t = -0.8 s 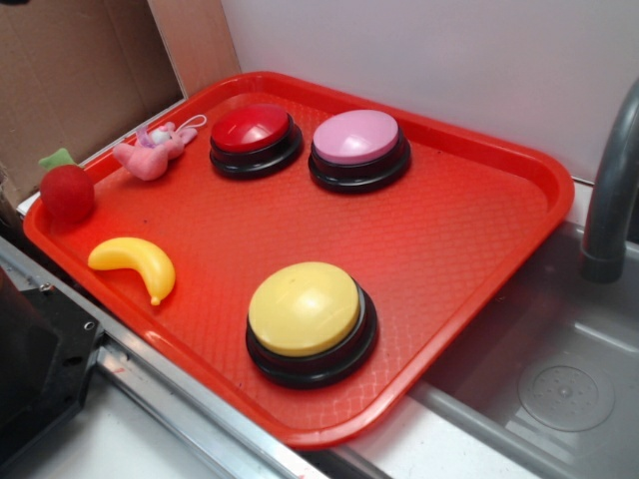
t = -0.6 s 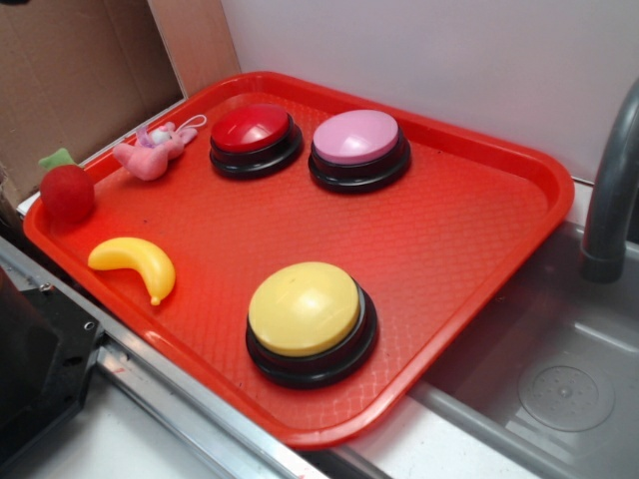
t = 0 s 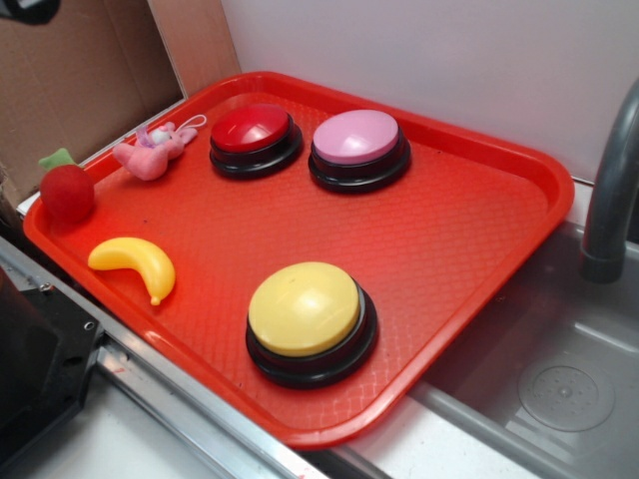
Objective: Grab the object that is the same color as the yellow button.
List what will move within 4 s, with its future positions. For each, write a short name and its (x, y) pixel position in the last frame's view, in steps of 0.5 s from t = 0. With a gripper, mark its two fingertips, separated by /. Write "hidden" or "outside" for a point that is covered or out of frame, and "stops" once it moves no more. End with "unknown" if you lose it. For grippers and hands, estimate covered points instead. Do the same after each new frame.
yellow toy banana: (140, 261) (140, 261) (140, 261) (140, 261) (143, 259) (145, 258) (151, 255) (153, 239) (151, 187)
robot's right gripper: outside/(40, 20) (19, 63)/(104, 59) (75, 172)/(166, 142) (115, 243)/(194, 211) (131, 271)/(202, 238) (132, 285)/(200, 250) (147, 278)/(190, 255) (147, 274)/(190, 254) (142, 205)/(192, 198)

